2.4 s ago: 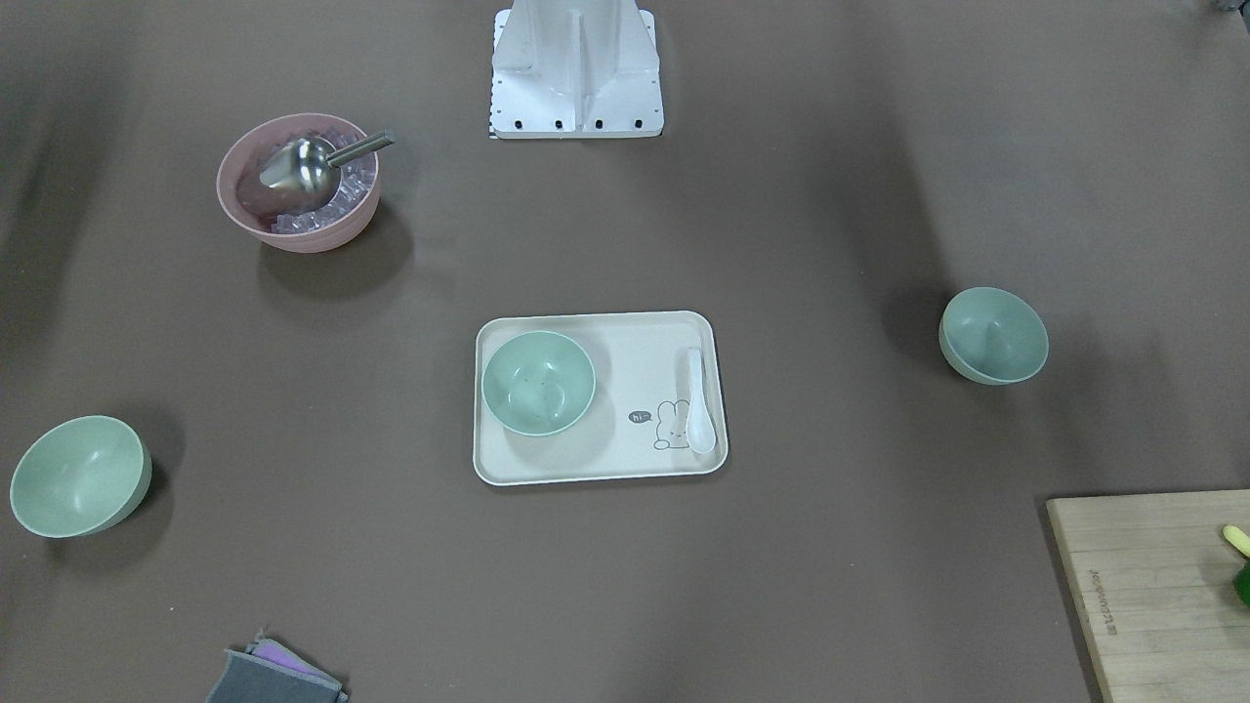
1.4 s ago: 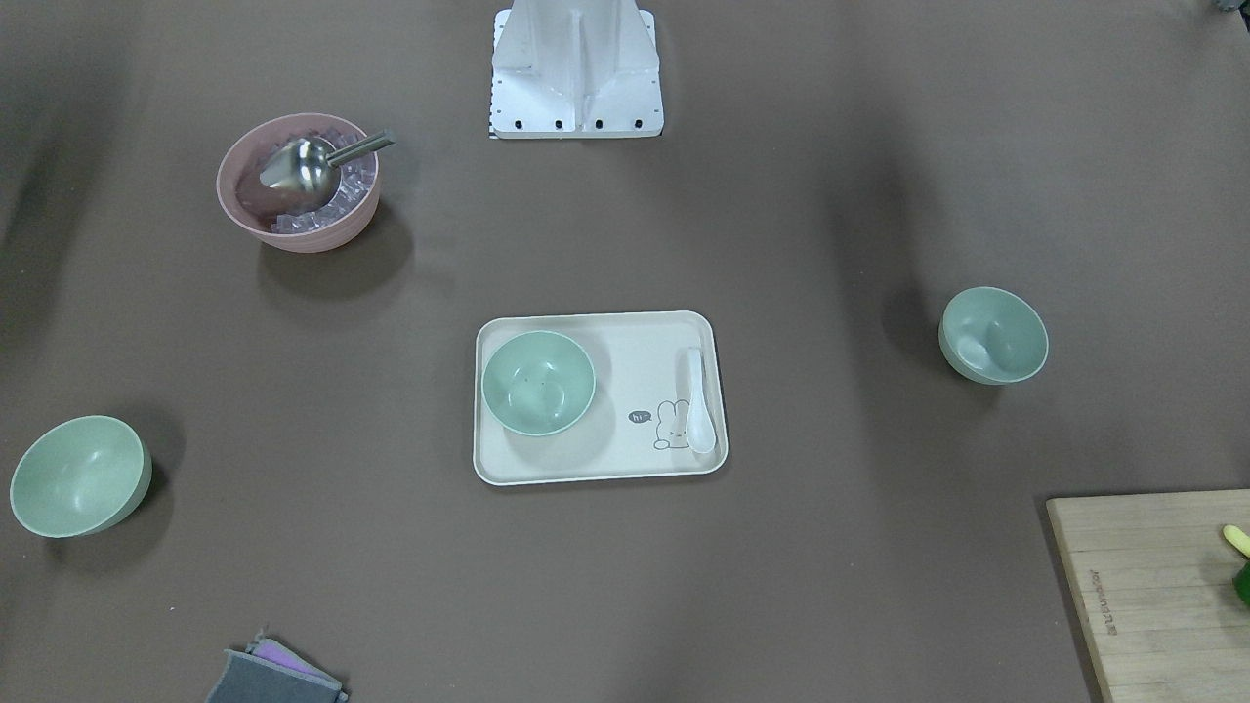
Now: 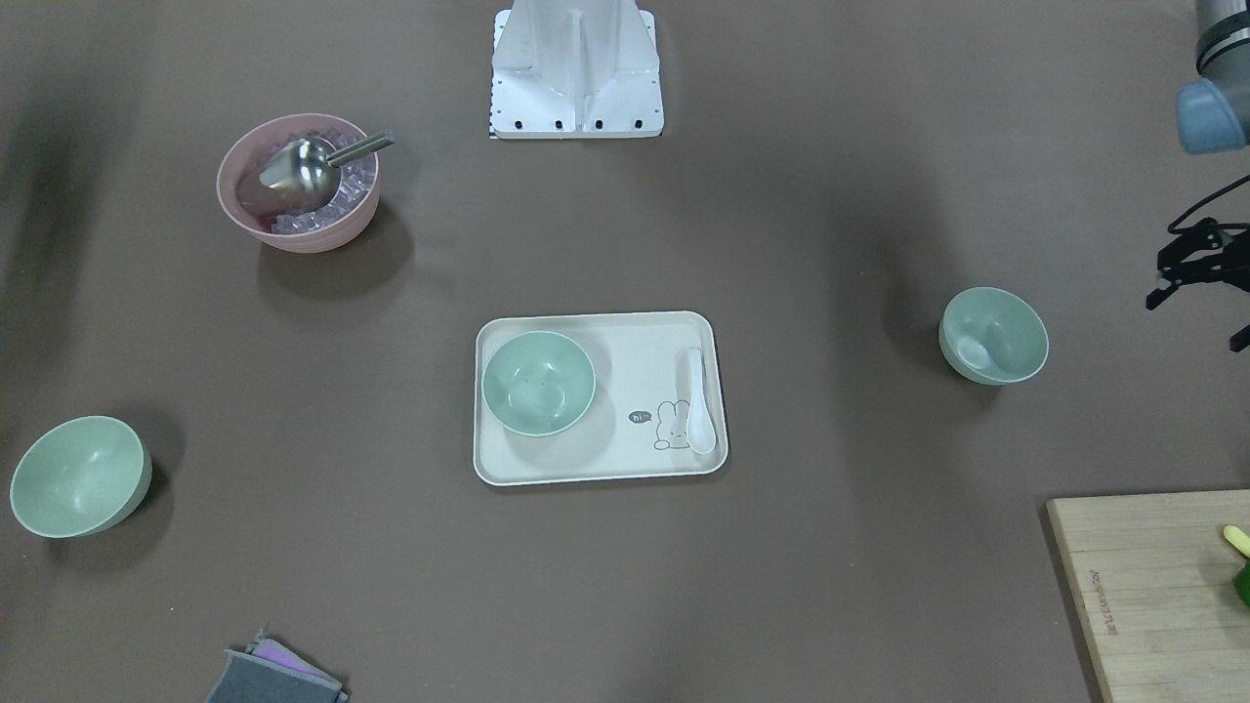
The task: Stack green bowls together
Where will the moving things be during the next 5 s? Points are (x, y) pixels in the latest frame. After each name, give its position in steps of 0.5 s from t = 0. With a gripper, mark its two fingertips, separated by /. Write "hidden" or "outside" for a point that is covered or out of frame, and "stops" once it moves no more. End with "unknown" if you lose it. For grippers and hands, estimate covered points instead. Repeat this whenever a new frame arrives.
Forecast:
green bowl: (994, 336) (994, 336) (994, 336) (993, 336) (980, 333) (886, 325) (792, 316) (703, 320) (617, 334) (535, 348) (534, 359)
robot's left gripper: (1231, 345)/(1152, 307) (1126, 344)/(1060, 322) (1076, 349)/(1029, 337) (1052, 350)/(1027, 344) (1035, 351)/(1032, 350) (990, 338)/(987, 337) (875, 333)/(873, 332) (729, 323)/(726, 322) (639, 329)/(636, 328) (597, 359)/(594, 359) (593, 370)/(590, 370)

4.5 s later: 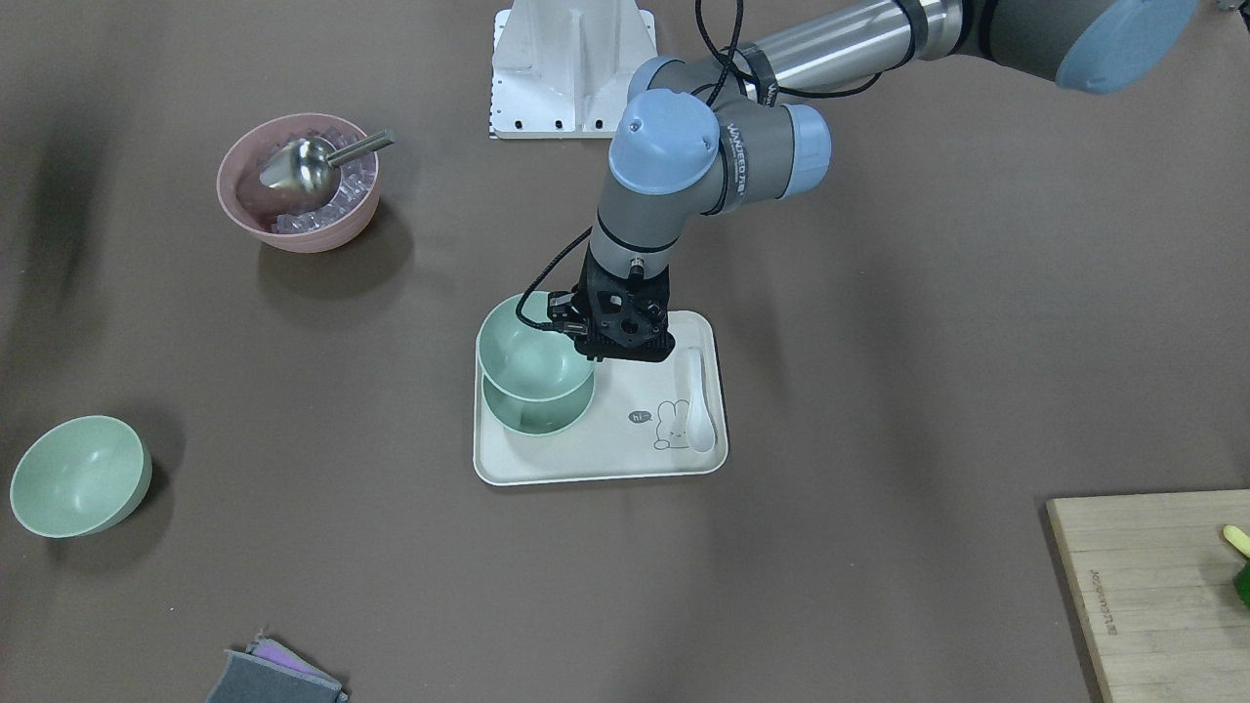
green bowl: (535, 348) (534, 358) (534, 369) stops
robot's left gripper: (597, 358)/(594, 358) (593, 370)/(590, 370) (592, 382)/(589, 381) (591, 384)/(588, 384) (592, 387)/(589, 387) (591, 390)/(585, 389) (609, 389)/(557, 382) (633, 380)/(560, 369) (781, 351)/(705, 333) (1039, 343)/(956, 315) (1141, 327)/(1059, 304)
robot's right gripper: outside outside outside outside outside outside outside outside outside outside (56, 467)/outside

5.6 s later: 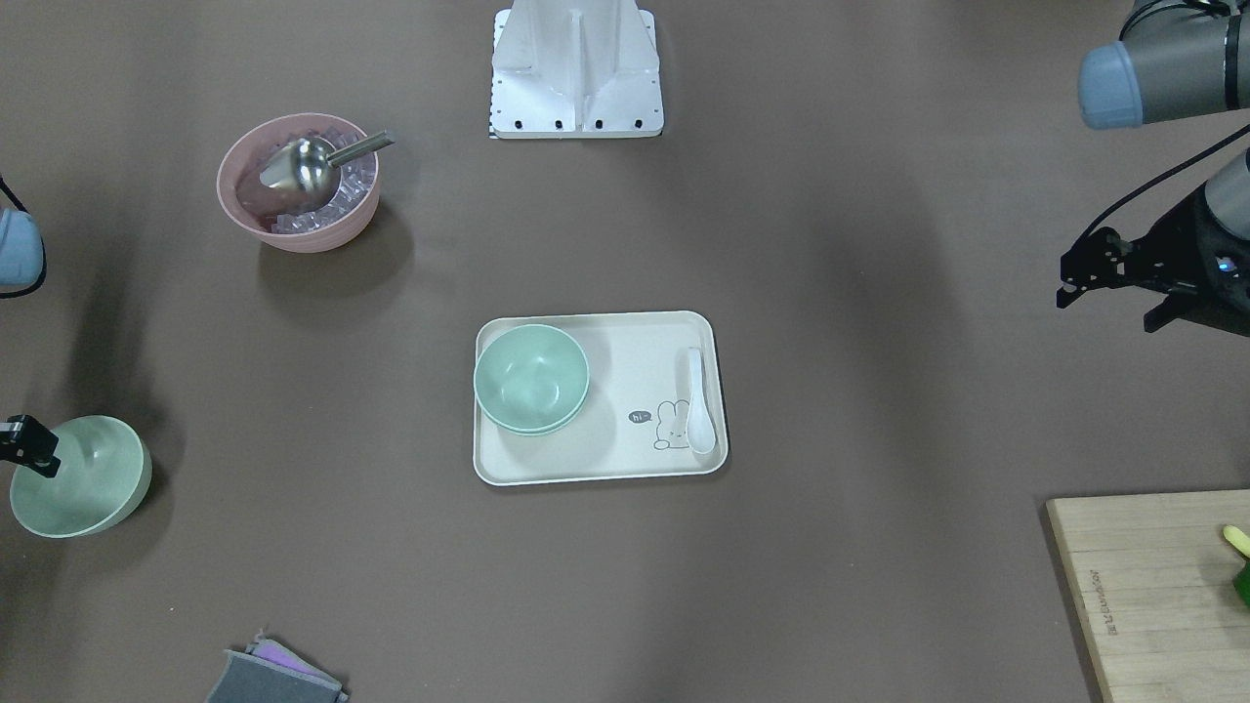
green bowl: (80, 476) (81, 473) (88, 472) (132, 472) (275, 441) (417, 410) (510, 382) (537, 371) (530, 370) stops
robot's left gripper: (1145, 325)/(1063, 303) (1145, 325)/(1063, 303) (1146, 326)/(1065, 304) (1182, 330)/(1101, 314) outside/(1248, 323) outside outside stops
robot's right gripper: (56, 469)/outside (40, 471)/(16, 472) (32, 472)/(28, 472) (60, 482)/(56, 483) (157, 437)/(153, 437) (360, 390)/(356, 389) (475, 359)/(472, 358) (497, 344)/(493, 342) (483, 342)/(480, 341) stops

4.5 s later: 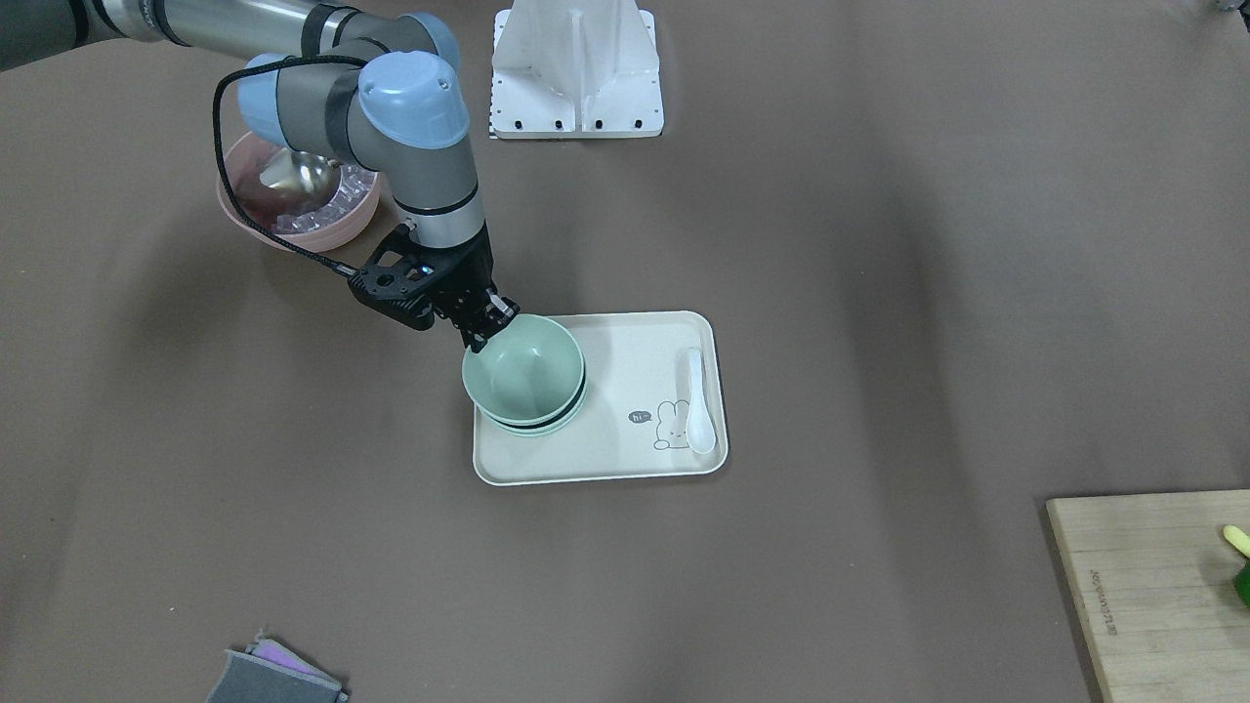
robot's right gripper: (475, 344)/(472, 342) (476, 345)/(473, 343) (478, 345)/(475, 344) (478, 346)/(475, 344) (479, 347)/(476, 345) (480, 346)/(477, 344) (484, 346)/(478, 344) (489, 363)/(437, 347) (363, 408)/(286, 391) (55, 401)/outside outside

